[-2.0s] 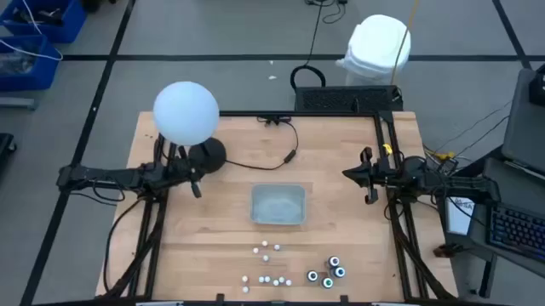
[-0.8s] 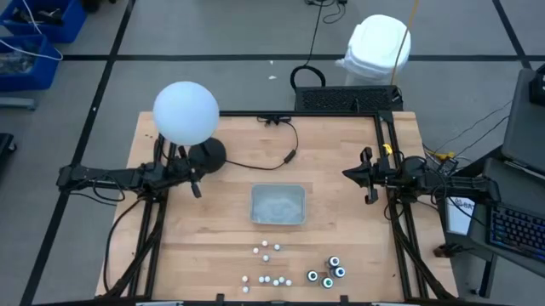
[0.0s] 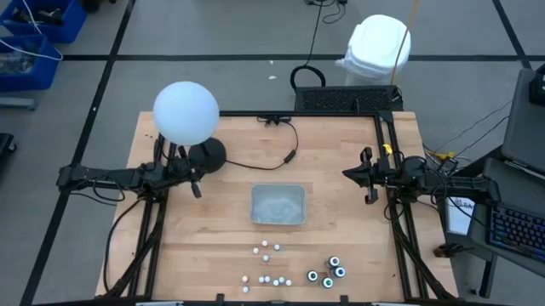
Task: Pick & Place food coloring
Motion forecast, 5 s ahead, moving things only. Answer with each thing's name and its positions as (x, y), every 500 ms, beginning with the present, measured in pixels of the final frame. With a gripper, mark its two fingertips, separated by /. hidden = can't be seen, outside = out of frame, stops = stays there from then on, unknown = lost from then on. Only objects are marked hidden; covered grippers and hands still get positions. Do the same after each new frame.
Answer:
robot's right gripper: (340, 175)/(340, 175) (340, 175)/(340, 175) (340, 175)/(340, 175) (340, 173)/(340, 173) (340, 174)/(340, 174) (341, 173)/(341, 173) (343, 174)/(343, 174) (352, 211)/(352, 211) (352, 247)/(352, 246) (345, 277)/(343, 264) (343, 283)/(341, 269)

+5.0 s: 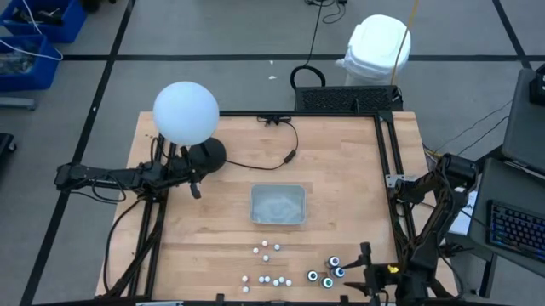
blue food coloring bottle: (337, 272) (336, 271) (336, 270) (337, 272) (337, 272) (337, 272) (340, 272) (347, 271) (330, 230) (287, 199) (263, 194)
robot's right gripper: (343, 283)/(341, 269) (338, 280)/(337, 267) (338, 280)/(337, 267) (342, 278)/(341, 266) (342, 278)/(341, 265) (338, 277)/(337, 264) (339, 277)/(338, 268) (348, 281)/(346, 274) (342, 221)/(341, 213) (281, 198)/(280, 191) (258, 194)/(259, 187)

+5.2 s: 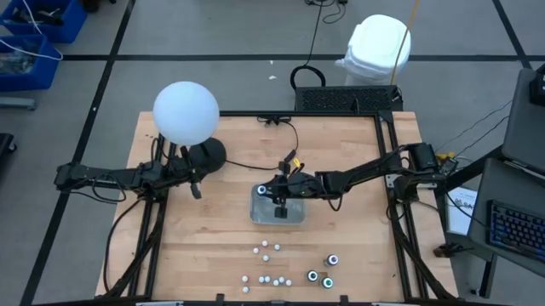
purple food coloring bottle: (330, 261) (330, 261) (330, 261) (330, 261) (330, 261) (330, 261) (330, 261) (330, 261) (331, 261) (328, 247) (319, 208)
robot's right gripper: (261, 192)/(262, 186) (260, 195)/(261, 189) (260, 195)/(261, 186) (261, 200)/(263, 185) (308, 238)/(306, 219) (331, 257)/(327, 239) (334, 265)/(330, 249) (333, 271)/(328, 256) (331, 269)/(327, 257) (330, 251)/(328, 244) (320, 208)/(320, 201)

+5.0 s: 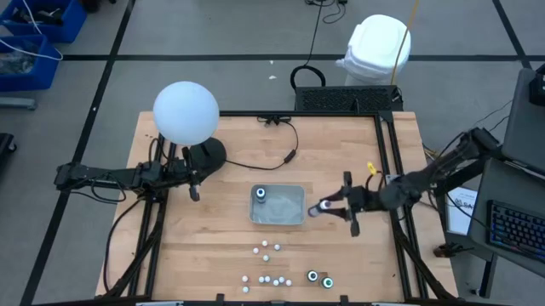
purple food coloring bottle: (319, 208) (284, 209) (261, 207) stops
robot's left gripper: (216, 166)/(217, 169) (216, 166)/(217, 169) (216, 166)/(217, 169) (216, 166)/(217, 169) (216, 165)/(217, 168) (216, 165)/(217, 169) (216, 166)/(217, 169) (216, 165)/(216, 168) (228, 169)/(228, 173) (285, 214)/(285, 218) (307, 261)/(302, 276)
robot's right gripper: (320, 208)/(320, 201) (282, 209)/(282, 202) (257, 207)/(257, 201) (256, 208)/(257, 202) (255, 207)/(256, 201) (254, 209)/(256, 198) (275, 213)/(275, 202) (321, 198)/(321, 197) (326, 192)/(326, 192) stops

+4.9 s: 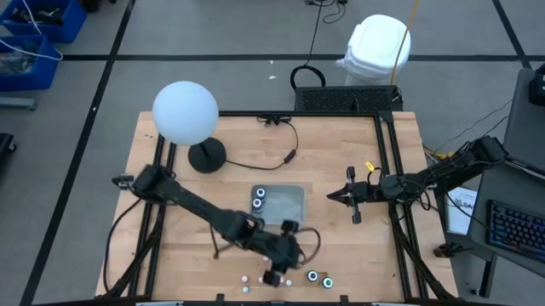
dark food coloring bottle: (312, 276) (312, 276) (312, 276) (312, 276) (313, 275) (313, 275) (307, 268) (291, 223) (281, 205) (274, 202) (269, 209)
robot's left gripper: (304, 255)/(300, 268) (315, 265)/(310, 283) (317, 269)/(313, 286) (318, 268)/(313, 286) (318, 269)/(313, 286) (318, 273)/(314, 284) (314, 264)/(311, 272) (294, 212)/(294, 221) (284, 195)/(285, 202) (278, 193)/(281, 200) (273, 203)/(276, 210)

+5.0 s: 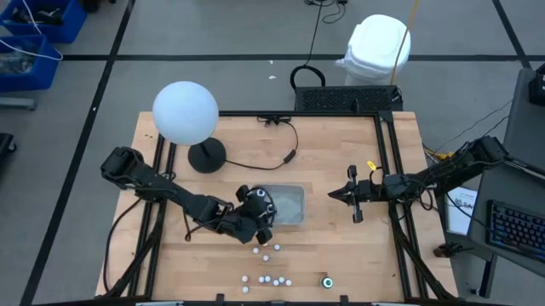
robot's left gripper: (273, 203)/(276, 210) (272, 203)/(276, 209) (273, 205)/(276, 211) (271, 205)/(275, 213) (269, 204)/(273, 212) (267, 199)/(271, 207) (269, 204)/(272, 213) (269, 201)/(274, 216) (252, 201)/(254, 217) (224, 212)/(224, 213) (220, 204)/(220, 204)

